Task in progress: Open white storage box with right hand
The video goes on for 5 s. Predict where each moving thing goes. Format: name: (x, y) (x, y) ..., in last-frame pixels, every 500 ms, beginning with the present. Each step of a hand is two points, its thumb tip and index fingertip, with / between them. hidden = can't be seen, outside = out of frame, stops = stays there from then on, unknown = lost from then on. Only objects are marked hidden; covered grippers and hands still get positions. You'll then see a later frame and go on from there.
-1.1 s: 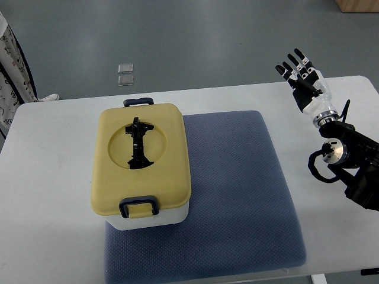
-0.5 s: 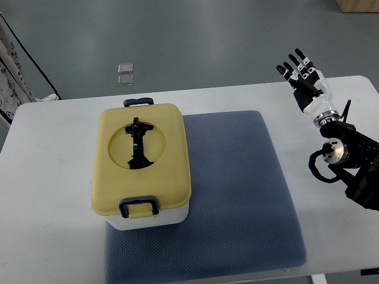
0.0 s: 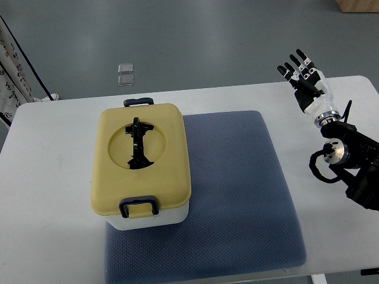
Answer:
yellow lid with black handle: (141, 157) (141, 157) (141, 157) (141, 157) (141, 157) (141, 157) (141, 157) (141, 157) (140, 155) (175, 115) (218, 72)
white and black robot hand: (279, 67)/(285, 63) (275, 58)/(282, 51) (270, 49)/(280, 38) (226, 57)/(228, 21) (175, 101)/(123, 73) (160, 137)/(99, 131) (150, 146)/(113, 150) (146, 144)/(127, 152) (141, 139)/(125, 148) (180, 98)/(162, 103) (228, 55)/(209, 54)

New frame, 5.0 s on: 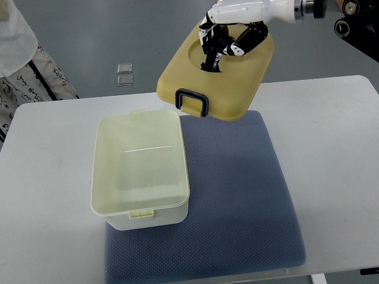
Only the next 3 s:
yellow lid with black handle: (216, 69) (243, 102) (236, 136) (233, 146) stops
white and black robot hand: (226, 51)/(207, 51) (251, 90)/(235, 88) (245, 126)/(230, 122) (238, 132)/(219, 114) (233, 127)/(208, 88) (253, 72)/(252, 51) (265, 43)/(277, 31)

